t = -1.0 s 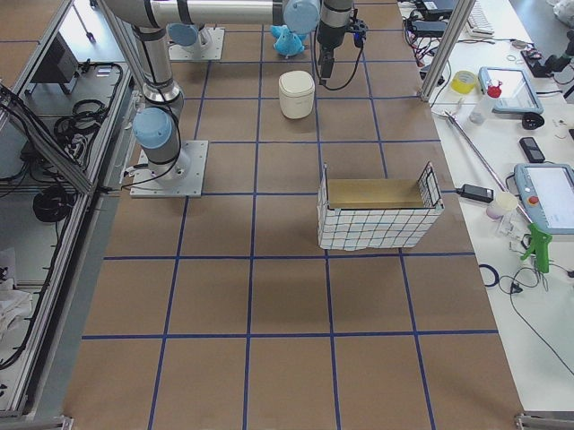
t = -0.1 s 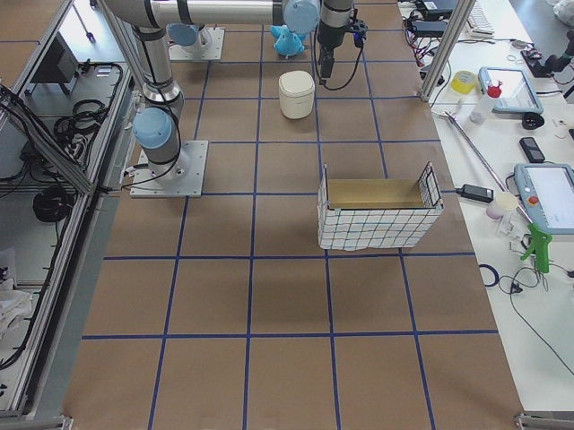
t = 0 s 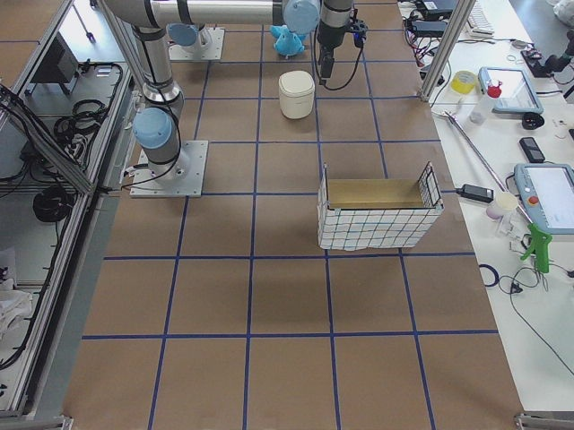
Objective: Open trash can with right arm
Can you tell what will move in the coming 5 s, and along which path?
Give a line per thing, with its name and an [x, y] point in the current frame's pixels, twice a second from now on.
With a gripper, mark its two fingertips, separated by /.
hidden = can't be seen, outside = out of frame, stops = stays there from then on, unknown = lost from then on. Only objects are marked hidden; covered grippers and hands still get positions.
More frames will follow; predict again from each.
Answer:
black robot gripper: [322, 83]/[325, 83] [321, 82]/[323, 82] [315, 77]/[318, 77] [307, 70]/[310, 70] [299, 62]/[302, 62] [295, 68]/[298, 68] [292, 77]/[295, 77] [290, 84]/[293, 84] [291, 84]/[294, 84] [295, 75]/[298, 75] [301, 69]/[304, 69]

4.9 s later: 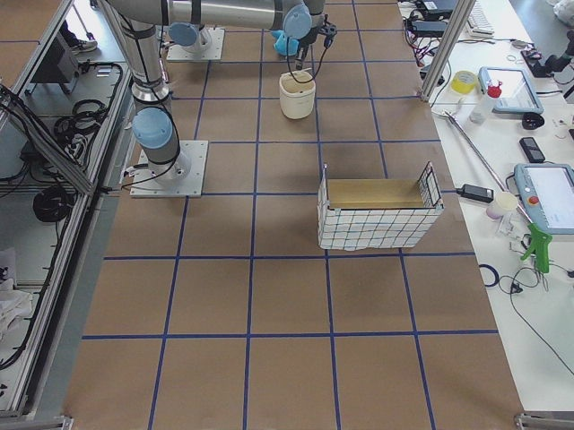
black robot gripper: [298, 69]/[300, 69] [311, 70]/[313, 70] [321, 72]/[323, 72] [325, 78]/[328, 78] [330, 84]/[333, 84] [330, 83]/[332, 83] [328, 81]/[331, 81] [324, 79]/[327, 79] [318, 75]/[321, 75] stops

